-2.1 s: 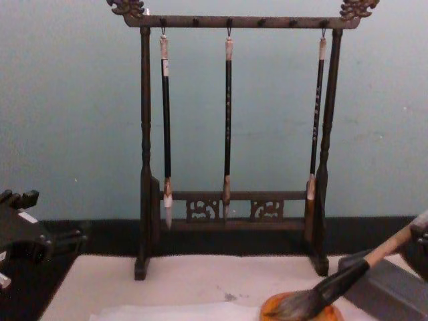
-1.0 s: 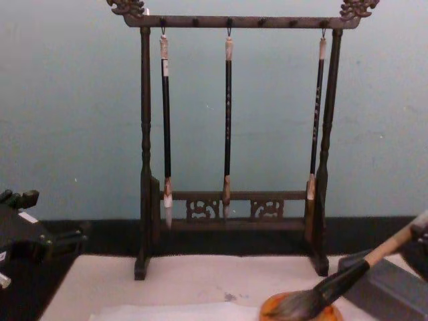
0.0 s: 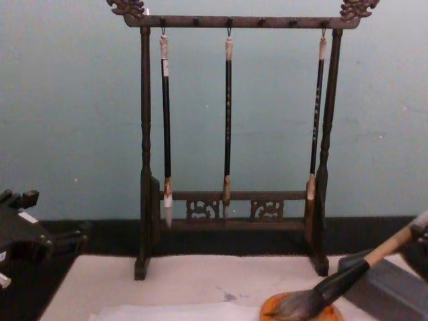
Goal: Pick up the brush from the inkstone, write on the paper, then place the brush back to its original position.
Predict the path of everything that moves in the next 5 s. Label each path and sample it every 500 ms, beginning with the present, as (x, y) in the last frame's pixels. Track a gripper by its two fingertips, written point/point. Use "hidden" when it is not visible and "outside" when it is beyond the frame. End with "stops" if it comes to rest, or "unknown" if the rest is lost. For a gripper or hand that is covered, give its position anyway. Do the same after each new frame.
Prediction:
large calligraphy brush with wooden handle: (346, 273) (346, 273) (346, 273) (346, 273) (346, 273) (346, 273) (346, 272) (345, 270) (345, 259) (344, 232) (329, 210)
robot's right gripper: (414, 227)/outside outside outside (426, 194)/outside (407, 193)/(425, 238) (402, 190)/(419, 234) (405, 197)/(416, 227) (411, 209)/(414, 218) (411, 205)/(414, 213) (410, 163)/(413, 170) (387, 112)/(392, 118)

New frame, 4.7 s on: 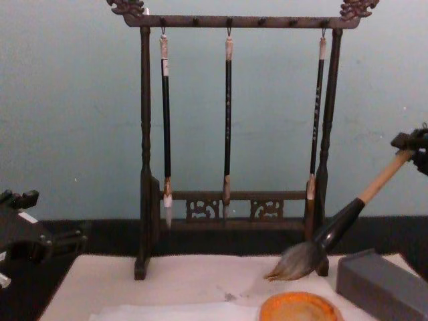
large calligraphy brush with wooden handle: (343, 219) (319, 205) (298, 200) (291, 229) (295, 257) (319, 263) (309, 248) (287, 240) (259, 251) (268, 263) (279, 268)
robot's right gripper: (402, 141)/(406, 149) (359, 97)/(366, 101) (292, 82)/(300, 81) (276, 111)/(285, 109) (277, 152)/(286, 150) (305, 159)/(313, 157) (311, 138)/(320, 137) (273, 118)/(282, 118) (249, 135)/(258, 133) (251, 154)/(260, 152) (270, 159)/(279, 157)

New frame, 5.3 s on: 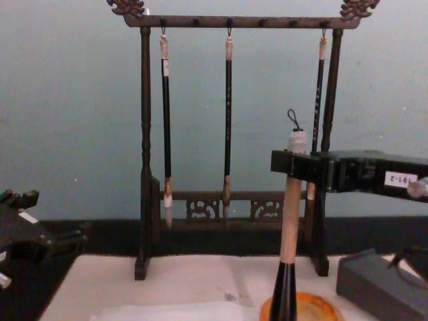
large calligraphy brush with wooden handle: (288, 263) (286, 262) (283, 247) (281, 232) (302, 239) (329, 251) (350, 262) (349, 265) (348, 269) stops
robot's right gripper: (278, 155)/(287, 154) (276, 153)/(284, 151) (273, 150)/(281, 148) (270, 132)/(278, 132) (386, 80)/(391, 87) outside (418, 207)/(420, 216) (411, 216)/(414, 225) (410, 215)/(413, 224) (408, 213)/(411, 221) (405, 207)/(412, 227)

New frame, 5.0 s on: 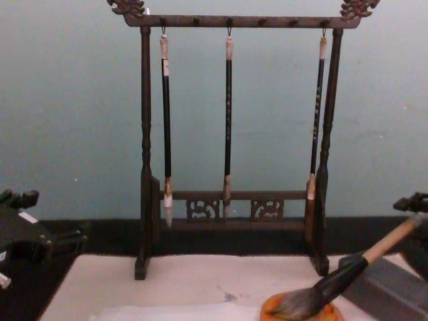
robot's right gripper: (405, 207)/(412, 227) (401, 197)/(416, 237) (401, 194)/(418, 240) (401, 194)/(418, 240) (401, 194)/(418, 240) (404, 196)/(421, 243) outside (401, 203)/outside (397, 221)/outside stops

